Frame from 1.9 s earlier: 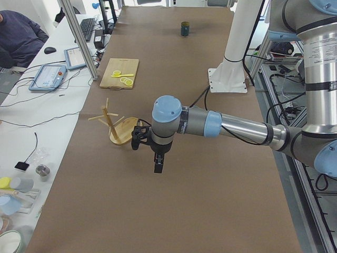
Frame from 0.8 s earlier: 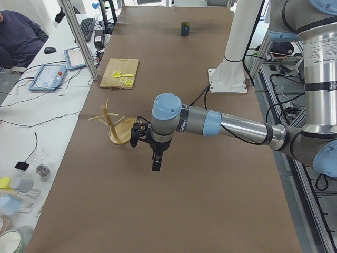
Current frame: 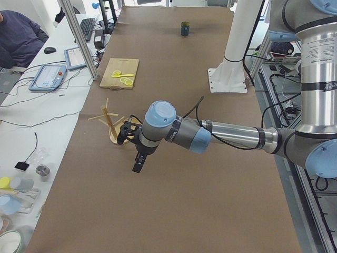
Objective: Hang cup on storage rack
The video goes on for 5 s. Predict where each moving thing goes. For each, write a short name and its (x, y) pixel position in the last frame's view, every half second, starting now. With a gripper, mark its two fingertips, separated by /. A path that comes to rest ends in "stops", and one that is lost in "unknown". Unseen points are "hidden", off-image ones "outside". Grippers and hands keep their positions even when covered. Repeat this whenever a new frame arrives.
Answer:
dark blue mug with yellow interior: (185, 29) (185, 29) (185, 29) (185, 29) (185, 29) (185, 29) (182, 29) (178, 28) (172, 35) (165, 42) (159, 50)
robot's right gripper: (170, 4)/outside (173, 6)/(171, 2) (181, 12)/(179, 9) (184, 20)/(182, 16) (184, 24)/(182, 20) (183, 26)/(182, 23) (183, 25)/(183, 25) (178, 25)/(178, 25) (167, 26)/(167, 26) (158, 31)/(158, 31) (159, 44)/(160, 44)

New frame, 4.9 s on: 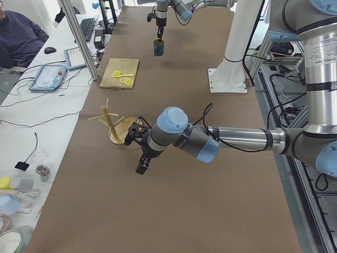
dark blue mug with yellow interior: (158, 48) (162, 61) (165, 71) (165, 74) (165, 77) (165, 77) (165, 77) (165, 77) (165, 77) (165, 77) hidden
robot's left gripper: (138, 170)/(145, 152) (138, 170)/(145, 152) (138, 171)/(146, 153) (138, 171)/(146, 153) (139, 169)/(146, 151) (140, 149)/(149, 132) (148, 127)/(158, 111) (150, 115)/(160, 101) (149, 105)/(158, 94) (147, 98)/(156, 89) (149, 91)/(158, 83)
robot's right gripper: (159, 42)/(159, 42) (165, 56)/(165, 55) (167, 68)/(168, 68) (167, 71)/(168, 70) (159, 62)/(164, 58) (150, 44)/(153, 39) (147, 30)/(148, 24) (151, 17)/(150, 12) (158, 11)/(157, 6) (162, 11)/(162, 6) (166, 10)/(166, 5)

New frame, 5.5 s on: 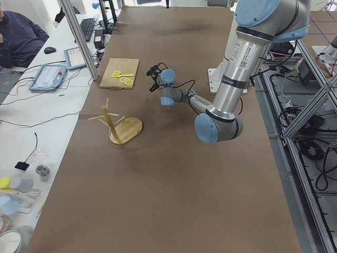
dark blue mug with yellow interior: hidden hidden (165, 77) (165, 77) (165, 77) (165, 77) (165, 77) (166, 76) (167, 73) (168, 70) (161, 65)
robot's left gripper: (152, 89)/(160, 82) (157, 89)/(164, 83) (158, 87)/(163, 82) (158, 84)/(163, 80) (157, 83)/(163, 79) (160, 82)/(165, 77) (163, 80)/(167, 77) (163, 80)/(166, 77) (163, 79)/(165, 77) (164, 76)/(164, 76) (155, 72)/(156, 72)

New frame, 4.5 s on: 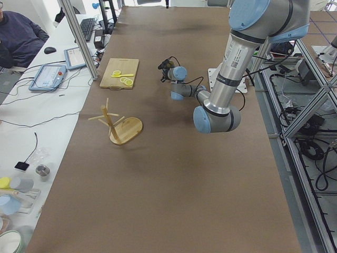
dark blue mug with yellow interior: (168, 70) (160, 65) (153, 60) (145, 55) (136, 52) (127, 60) (117, 69) (109, 78) (109, 84) (110, 91) (110, 98)
robot's left gripper: (164, 76)/(164, 76) (155, 72)/(155, 71) (149, 69)/(149, 68) (146, 65)/(146, 65) (141, 61)/(141, 60) (129, 62)/(128, 62) (119, 72)/(118, 72) (117, 80)/(117, 80) (118, 87)/(118, 87) (119, 91)/(119, 91) (119, 98)/(119, 98)

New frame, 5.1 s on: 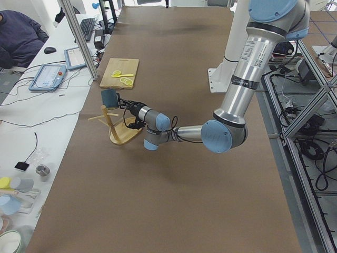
robot's left gripper: (119, 99)/(119, 99) (119, 101)/(119, 101) (119, 101)/(119, 101) (121, 101)/(117, 101) (126, 100)/(115, 101) (128, 96)/(117, 96) (132, 87)/(120, 85) (133, 85)/(125, 79) (135, 90)/(134, 78) (135, 98)/(139, 84) (133, 106)/(141, 94)

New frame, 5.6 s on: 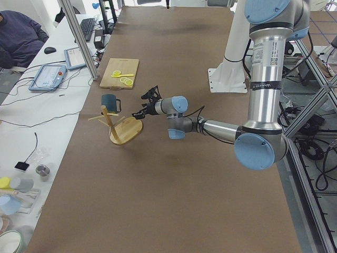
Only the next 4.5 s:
robot's left gripper: (133, 115)/(142, 106) (129, 122)/(139, 116) (124, 133)/(135, 127) (124, 146)/(135, 137) (128, 162)/(137, 151) (126, 177)/(132, 162) (135, 182)/(138, 164) (141, 191)/(142, 173) (140, 191)/(141, 172) (139, 188)/(140, 169)

